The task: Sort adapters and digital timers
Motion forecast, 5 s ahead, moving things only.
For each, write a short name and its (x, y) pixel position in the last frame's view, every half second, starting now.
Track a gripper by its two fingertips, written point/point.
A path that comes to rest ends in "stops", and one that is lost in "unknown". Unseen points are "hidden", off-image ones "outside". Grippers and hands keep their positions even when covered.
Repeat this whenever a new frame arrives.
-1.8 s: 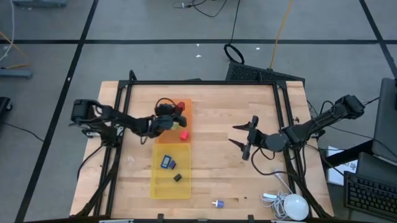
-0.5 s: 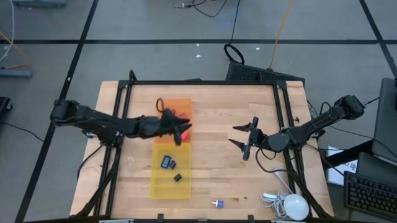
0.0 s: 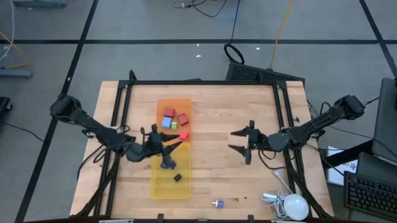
blue and white plug adapter: (218, 204) (218, 204) hidden (218, 204) (218, 204) (218, 203) (220, 176) (222, 149) (222, 131) (220, 136) (220, 138)
robot's left gripper: (180, 136)/(182, 141) (178, 134)/(181, 139) (178, 134)/(180, 139) (178, 132)/(181, 137) (178, 132)/(180, 137) (179, 136)/(182, 141) (180, 127)/(183, 132) (180, 117)/(183, 121) (193, 114)/(198, 122) (212, 129)/(212, 140) (219, 137)/(220, 149)
robot's right gripper: (228, 144)/(230, 134) (221, 181)/(217, 168) (214, 200)/(212, 188) (219, 209)/(218, 196) (219, 207)/(219, 196) (222, 206)/(221, 200) (220, 186)/(219, 181) (227, 149)/(227, 144) (222, 132)/(223, 127) (220, 141)/(220, 135) (220, 143)/(220, 138)

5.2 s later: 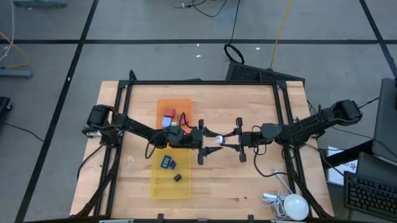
blue and white plug adapter: (220, 139) (220, 140) (207, 132) (187, 123) (181, 125) hidden (167, 133) stops
robot's left gripper: (221, 137)/(222, 148) (222, 139)/(223, 145) (213, 131)/(214, 137) (188, 118)/(191, 123) (183, 125)/(185, 129) (181, 124)/(186, 133) (176, 131)/(174, 143) (163, 128)/(160, 143) (157, 124)/(154, 139) (157, 122)/(155, 137) (158, 126)/(155, 141)
robot's right gripper: (220, 143)/(220, 138) (220, 144)/(220, 138) (222, 144)/(222, 131) (226, 142)/(226, 130) (227, 141)/(226, 130) (227, 142)/(226, 130) (232, 140)/(231, 128) (242, 137)/(241, 125) stops

